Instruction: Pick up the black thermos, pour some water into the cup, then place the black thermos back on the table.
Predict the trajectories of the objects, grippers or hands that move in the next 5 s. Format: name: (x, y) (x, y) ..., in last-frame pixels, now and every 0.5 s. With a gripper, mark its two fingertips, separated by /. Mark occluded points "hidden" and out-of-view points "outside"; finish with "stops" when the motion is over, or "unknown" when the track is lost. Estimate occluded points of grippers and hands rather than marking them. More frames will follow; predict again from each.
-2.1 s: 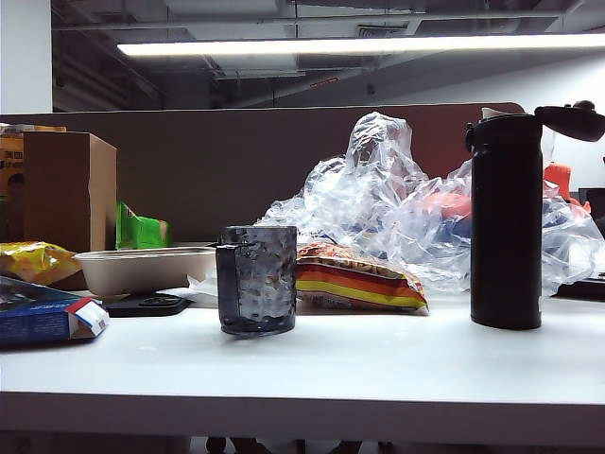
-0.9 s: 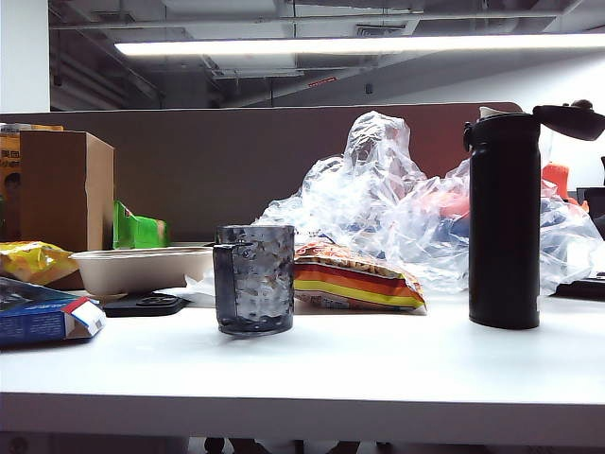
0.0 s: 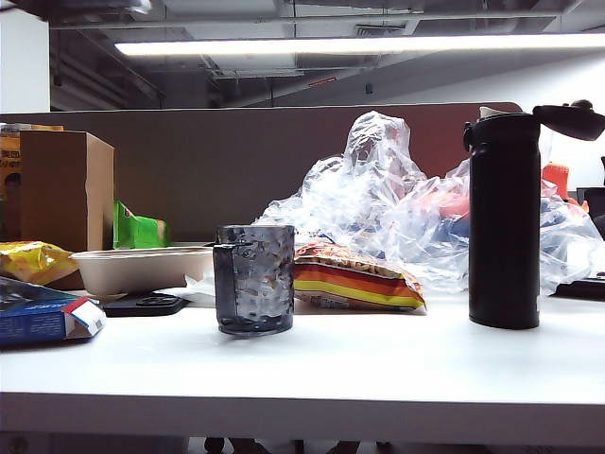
black thermos: (509, 217) (509, 217) (509, 217) (508, 217) (505, 216) (506, 216) (492, 176) (452, 137) (375, 165) (342, 166) (339, 155)
robot's left gripper: (154, 8)/outside (207, 47)/(261, 2) (210, 58)/(264, 14) (208, 75)/(264, 32) (207, 87)/(262, 45) (206, 93)/(261, 52) (204, 103)/(260, 62) (201, 100)/(257, 69) (160, 169)/(217, 158) (158, 171)/(218, 155) (162, 171)/(222, 153)
robot's right gripper: outside (514, 87)/outside (494, 182)/(586, 182) (466, 219)/(552, 219) (473, 220)/(560, 211) (465, 235)/(549, 225) (476, 228)/(537, 222) (406, 124)/(452, 107) (362, 221)/(371, 177) (350, 195)/(347, 145) (353, 185)/(340, 134)

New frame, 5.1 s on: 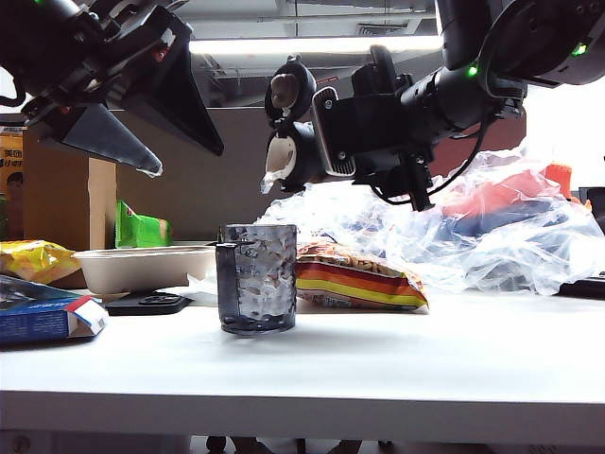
black thermos: (338, 153) (337, 147) (339, 143) (357, 118) (453, 113) (479, 186) (477, 219) (480, 218) (492, 218) (498, 218) (498, 218)
robot's left gripper: (162, 171)/(221, 153) (160, 174)/(219, 157) (159, 176)/(218, 159) (154, 149)/(213, 131) (113, 7)/outside (116, 15)/outside (115, 20)/outside (115, 20)/outside (115, 20)/outside outside outside
robot's right gripper: (352, 181)/(339, 130) (349, 171)/(335, 119) (349, 170)/(335, 119) (338, 162)/(362, 126) (422, 105)/(475, 104) (444, 224)/(501, 224) (443, 230)/(499, 225) (442, 230)/(499, 227) (460, 266)/(541, 258) (516, 146)/(519, 148) (438, 103)/(441, 105)

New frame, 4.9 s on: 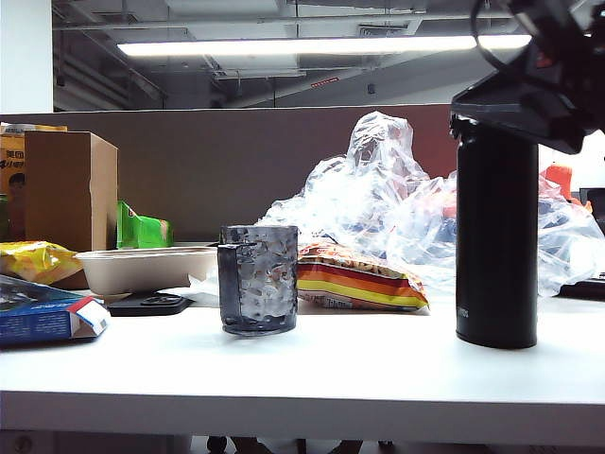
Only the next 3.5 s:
robot's left gripper: outside outside (30, 111)/(31, 110) (19, 222)/(21, 221) (14, 219)/(15, 218) outside outside outside
robot's right gripper: (453, 103)/(457, 105) (429, 71)/(433, 74) (541, 46)/(544, 49) (576, 169)/(579, 171) (586, 203)/(594, 204) outside outside outside

